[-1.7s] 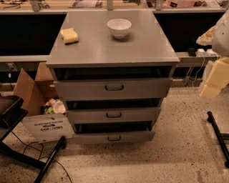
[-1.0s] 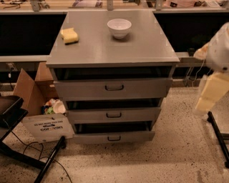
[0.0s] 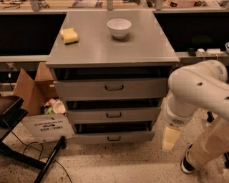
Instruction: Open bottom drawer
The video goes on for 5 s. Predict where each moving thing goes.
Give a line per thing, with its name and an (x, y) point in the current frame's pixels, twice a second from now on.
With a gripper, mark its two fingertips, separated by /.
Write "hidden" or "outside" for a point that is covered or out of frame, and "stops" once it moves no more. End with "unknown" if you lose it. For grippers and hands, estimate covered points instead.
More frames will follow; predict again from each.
robot gripper with yellow fingers: (166, 150)/(168, 104) (159, 153)/(162, 110) (153, 157)/(155, 116) (140, 164)/(142, 126) (133, 161)/(135, 128) (129, 158)/(131, 128) (130, 158)/(131, 129) (130, 157)/(131, 130) (129, 156)/(131, 130) (128, 154)/(130, 130) (128, 154)/(130, 130)

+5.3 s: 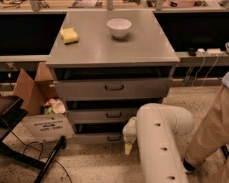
gray drawer with black handle: (114, 134) (114, 135) (114, 137) (114, 138) (114, 140) (114, 142) stops
robot gripper with yellow fingers: (127, 154)/(131, 131) (131, 151)/(133, 134) (134, 148)/(135, 138) (137, 147)/(137, 141) (138, 149)/(138, 144) (139, 151)/(139, 147) (139, 152)/(140, 148) (139, 154)/(139, 146) (138, 159)/(139, 141) (138, 166)/(140, 140) (142, 176)/(143, 149)

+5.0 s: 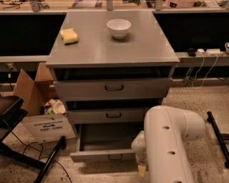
gray drawer with black handle: (114, 143) (114, 144) (114, 145) (115, 147) (114, 149) (115, 150) (116, 152) (116, 152) (116, 153) stops
robot gripper with yellow fingers: (142, 176)/(143, 149) (143, 170)/(143, 154) (144, 164)/(143, 159) (144, 165)/(144, 161) (145, 168)/(145, 164) (146, 170)/(146, 166) (148, 173)/(147, 168) (148, 174)/(148, 169) (149, 176)/(149, 171) (150, 178)/(150, 173) (151, 180)/(151, 175)

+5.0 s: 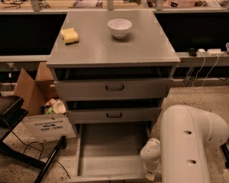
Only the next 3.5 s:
robot gripper with yellow fingers: (151, 180)/(151, 175) (152, 181)/(151, 176) (151, 182)/(151, 173) (150, 182)/(150, 168) (148, 182)/(149, 164) (147, 182)/(147, 161) (144, 182)/(144, 163) (137, 182)/(138, 165)

